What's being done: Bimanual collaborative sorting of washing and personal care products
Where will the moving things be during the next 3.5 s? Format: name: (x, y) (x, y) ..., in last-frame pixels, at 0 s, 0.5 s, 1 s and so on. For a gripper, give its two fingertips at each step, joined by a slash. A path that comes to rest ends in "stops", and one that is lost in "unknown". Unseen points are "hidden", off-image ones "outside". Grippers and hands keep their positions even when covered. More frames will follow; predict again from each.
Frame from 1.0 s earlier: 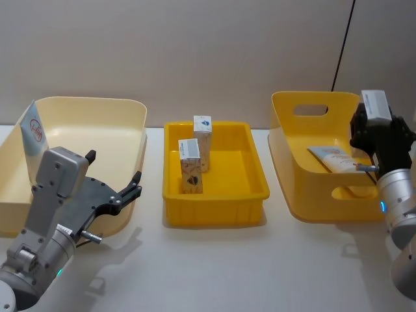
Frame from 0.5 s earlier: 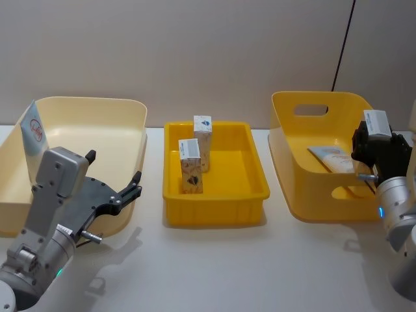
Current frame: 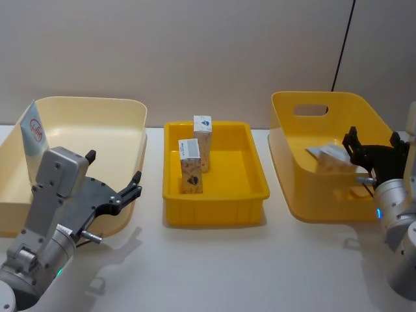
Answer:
white and beige product carton: (339, 163) (334, 167) (330, 170) (330, 187) hidden hidden hidden (330, 187)
robot's right gripper: (352, 130)/(392, 134) (349, 130)/(395, 135) (346, 121)/(391, 125) (331, 125)/(377, 126) (286, 153)/(329, 146) (258, 180)/(300, 167) stops

